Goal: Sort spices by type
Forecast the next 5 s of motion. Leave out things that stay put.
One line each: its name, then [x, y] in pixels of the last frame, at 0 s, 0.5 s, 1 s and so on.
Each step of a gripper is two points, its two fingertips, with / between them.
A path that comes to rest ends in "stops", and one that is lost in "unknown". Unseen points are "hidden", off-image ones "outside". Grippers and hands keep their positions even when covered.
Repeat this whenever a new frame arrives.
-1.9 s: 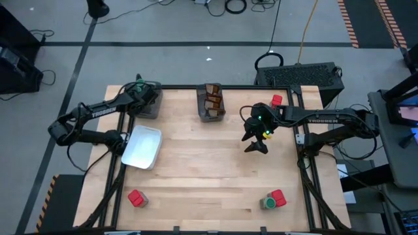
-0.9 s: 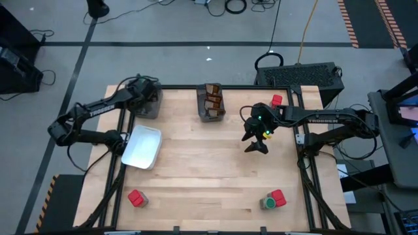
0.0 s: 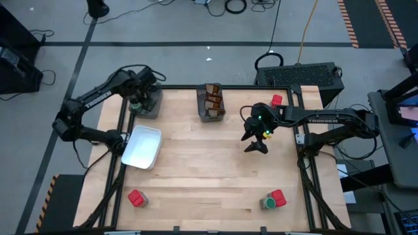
robot's left gripper: [134, 99]/[145, 105] [132, 99]/[141, 107] [133, 99]/[143, 107] [133, 102]/[142, 110] [134, 103]/[140, 108] [136, 99]/[144, 103] [134, 99]/[142, 103] [133, 98]/[144, 104] [128, 93]/[139, 101] [162, 97]/[172, 103] [214, 127]/[214, 140]

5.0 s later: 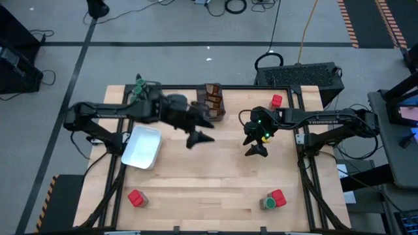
robot's left gripper: [214, 127]/[214, 140] [240, 146]/[236, 163] [258, 171]/[255, 189] [255, 194]/[251, 212] [261, 189]/[261, 207] [271, 194]/[270, 212] [272, 193]/[272, 211] [272, 193]/[272, 211] stops
robot's right gripper: [245, 155]/[243, 145] [251, 156]/[251, 147] [252, 153]/[252, 143] [256, 152]/[259, 143] [262, 153]/[265, 144] [268, 150]/[272, 141] [272, 150]/[276, 141] stops

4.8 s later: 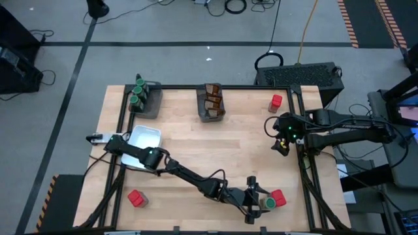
green-lidded spice jar: [268, 203] [268, 203] [268, 203] [268, 202] [268, 199] [268, 195] [246, 160] [199, 101] [161, 63] [151, 73] [150, 88]
robot's left gripper: [271, 195]/[270, 213] [270, 194]/[270, 211] [274, 195]/[274, 212] [276, 195]/[276, 212] [275, 196]/[276, 209] [275, 191]/[276, 203] [255, 158]/[255, 170] [212, 97]/[215, 107] [156, 42]/[166, 49] [151, 52]/[159, 55] [149, 76]/[157, 77]
robot's right gripper: [271, 148]/[276, 139] [271, 148]/[275, 139] [271, 148]/[275, 139] [271, 148]/[275, 139] [271, 148]/[275, 139] [271, 148]/[275, 139] [271, 147]/[275, 138] [263, 145]/[265, 135] [253, 140]/[253, 128] [234, 132]/[237, 122] [227, 136]/[231, 128]

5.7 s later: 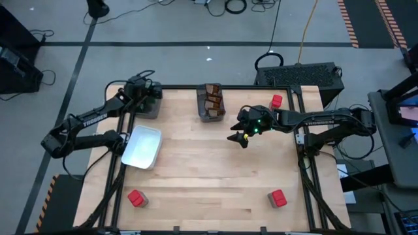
green-lidded spice jar: [150, 97] [151, 97] [152, 97] [152, 94] [153, 93] [153, 92] stops
robot's left gripper: [147, 84]/[155, 85] [149, 80]/[157, 81] [149, 81]/[156, 82] [150, 77]/[158, 78] [149, 77]/[158, 79] [148, 79]/[160, 81] [148, 79]/[160, 82] [148, 63]/[161, 66] [180, 77]/[188, 85] [197, 121]/[196, 136] [186, 140]/[183, 156]

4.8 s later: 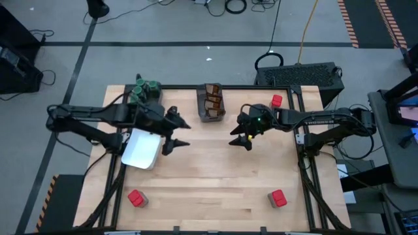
red-lidded spice container: [138, 198] [138, 198] [138, 198] hidden hidden hidden hidden [160, 181] [167, 145] [157, 139] [148, 133]
robot's left gripper: [192, 128]/[191, 144] [171, 162]/[165, 177] [152, 183]/[140, 196] [146, 197]/[133, 209] [143, 193]/[131, 205] [141, 188]/[130, 200] [140, 191]/[132, 199] [161, 172]/[157, 183] [160, 136]/[156, 146] [152, 128]/[147, 137] [140, 126]/[136, 135]

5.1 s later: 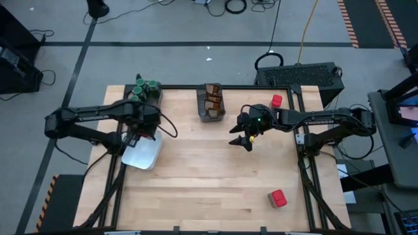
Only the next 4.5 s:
robot's left gripper: [142, 126]/[138, 135] [135, 128]/[131, 137] [136, 129]/[134, 138] [140, 129]/[138, 137] [142, 127]/[140, 136] [142, 125]/[140, 136] [143, 124]/[142, 137] [166, 113]/[166, 127] [198, 105]/[199, 121] [207, 90]/[208, 108]
robot's right gripper: [229, 142]/[229, 133] [228, 142]/[229, 133] [228, 142]/[229, 133] [228, 142]/[229, 133] [228, 142]/[229, 133] [228, 142]/[229, 133] [228, 142]/[229, 133] [229, 143]/[230, 133] [238, 165]/[237, 159] [256, 173]/[261, 165]

